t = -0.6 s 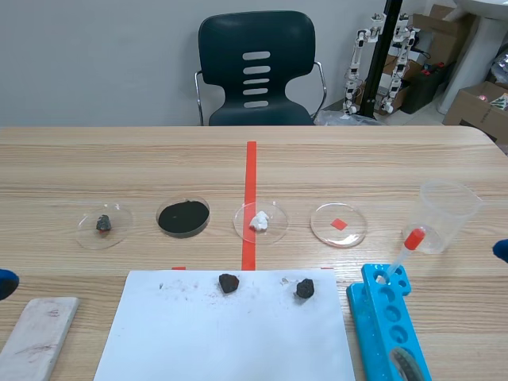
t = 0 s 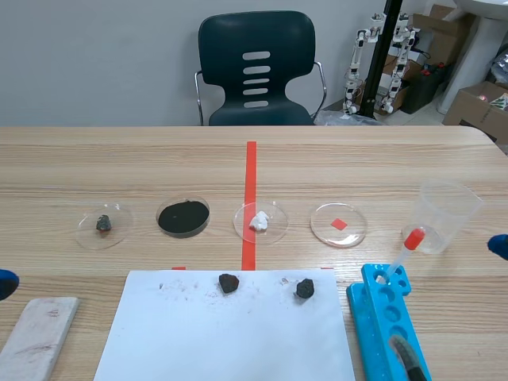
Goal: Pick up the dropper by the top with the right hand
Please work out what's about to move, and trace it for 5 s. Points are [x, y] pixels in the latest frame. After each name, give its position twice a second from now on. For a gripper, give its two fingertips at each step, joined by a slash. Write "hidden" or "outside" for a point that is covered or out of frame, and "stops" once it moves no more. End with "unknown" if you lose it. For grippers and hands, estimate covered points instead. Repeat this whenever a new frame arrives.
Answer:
clear plastic dropper with red-taped bulb: [398, 262] [398, 262] [398, 262] [398, 262] [398, 262] [398, 262] [398, 261] [398, 263] [394, 268] [390, 268] [386, 268]
right gripper: [394, 339]/[490, 244] [385, 310]/[471, 231] [377, 282]/[453, 219] [374, 262]/[438, 213] [375, 257]/[432, 214] [372, 260]/[428, 218] [367, 268]/[418, 228] [376, 261]/[408, 234] [386, 254]/[399, 242] stops

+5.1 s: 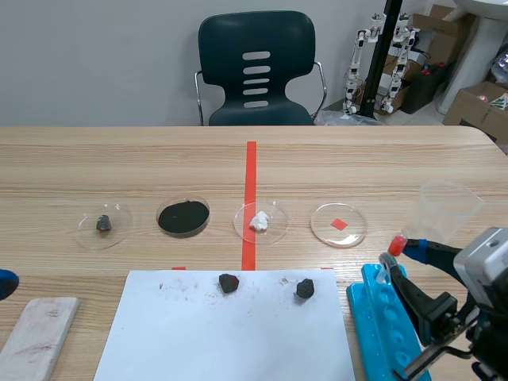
clear plastic dropper with red-taped bulb: [385, 268] [385, 268] [385, 268] [388, 251] [420, 209] [455, 180] [463, 180] stops
right gripper: [385, 257]/[400, 245] [387, 253]/[400, 245] [390, 248]/[399, 244] [395, 232]/[405, 228] [432, 189]/[447, 183] [475, 151]/[492, 145] [483, 150]/[499, 145] stops

